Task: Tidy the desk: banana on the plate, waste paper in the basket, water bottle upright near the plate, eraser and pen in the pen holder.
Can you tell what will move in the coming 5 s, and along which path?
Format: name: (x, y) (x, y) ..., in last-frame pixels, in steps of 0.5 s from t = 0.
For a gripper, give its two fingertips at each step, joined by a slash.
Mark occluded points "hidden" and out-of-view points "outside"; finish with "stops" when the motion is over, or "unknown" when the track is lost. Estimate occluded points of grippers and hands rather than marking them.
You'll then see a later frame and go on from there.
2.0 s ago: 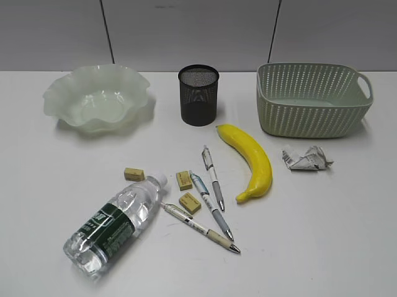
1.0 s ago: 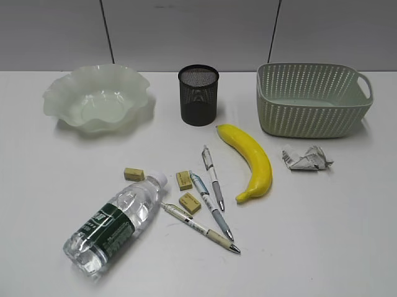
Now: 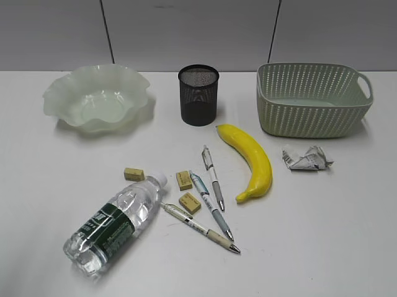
yellow banana: (252, 160) (252, 160) (252, 160) (252, 160) (252, 160) (252, 160) (245, 150) (196, 103) (119, 30) (82, 41) (95, 78)
robot's left gripper: outside (38, 50)/(55, 49) (193, 104)/(219, 102) (245, 147)/(272, 153) (246, 162)/(277, 176) (243, 171)/(272, 183) (248, 182)/(265, 190) (245, 102)/(265, 109) outside (83, 51)/(100, 51) (101, 97)/(116, 96)

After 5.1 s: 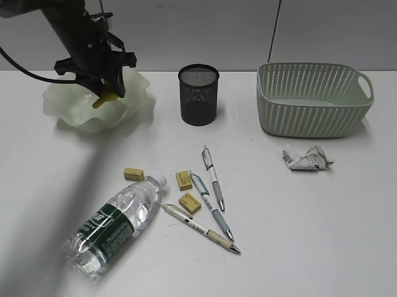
yellow banana: (99, 85) (97, 95) stops
crumpled waste paper: (307, 159) (307, 159) (307, 159) (307, 159) (307, 159) (307, 159) (307, 159) (307, 159) (308, 159) (314, 158) (316, 129)
robot's left gripper: (107, 95)/(122, 94) (102, 95)/(125, 92) (44, 4)/(66, 6) outside outside outside stops
robot's right gripper: outside outside outside outside outside outside (360, 136)/(395, 120) (314, 155)/(341, 137) (294, 166)/(317, 150) (306, 169)/(308, 167) (292, 124)/(293, 123)

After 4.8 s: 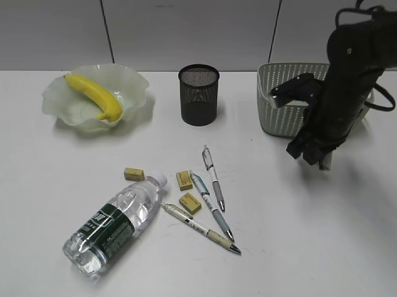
crumpled waste paper: (318, 155) (312, 90) (301, 69) (299, 110) stops
robot's left gripper: outside outside outside outside outside outside outside (46, 117)/(79, 126) (115, 171)/(142, 189) (121, 194)/(148, 212) (119, 200)/(143, 213)
robot's right gripper: (311, 161)/(311, 160) (297, 38)/(298, 38) (290, 78)/(300, 75) (284, 64)/(314, 58) (374, 84)/outside outside stops

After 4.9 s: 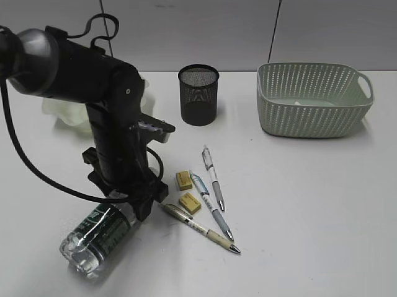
water bottle with green label: (110, 223) (111, 201) (69, 143) (66, 131) (76, 134) (91, 145) (89, 142) stops
robot's left gripper: (119, 200)/(143, 213) (118, 180)/(143, 193) (70, 119)/(102, 132) (52, 116)/(83, 122) (67, 111)/(94, 116) (84, 128)/(109, 134) (74, 109)/(103, 116) (58, 81)/(90, 89) outside outside outside

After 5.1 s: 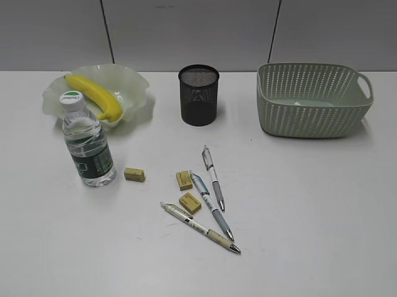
white pen with grey grip: (213, 178) (213, 178) (213, 178) (213, 178) (213, 178) (214, 178) (217, 177) (220, 176) (211, 133) (200, 79) (191, 45)
robot's right gripper: outside (396, 79)/outside (235, 95)/(259, 83) (213, 143)/(233, 135) (206, 163)/(225, 156) (208, 175)/(224, 168) (208, 173)/(220, 168) (212, 173)/(219, 170) (186, 86)/(193, 83) (189, 7)/(196, 6) (187, 41)/(193, 39)

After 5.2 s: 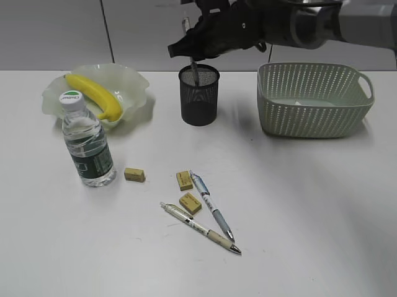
white pen with grey grip: (192, 54) (195, 81) stops
robot's left gripper: outside outside outside outside outside outside outside/(24, 178) (90, 211)/(117, 200) (166, 221)/(191, 206) (181, 216)/(204, 199) (187, 234)/(207, 215)
robot's right gripper: (188, 49)/(194, 48) (187, 54)/(209, 48) (249, 33)/(280, 23) (385, 58)/outside outside stops

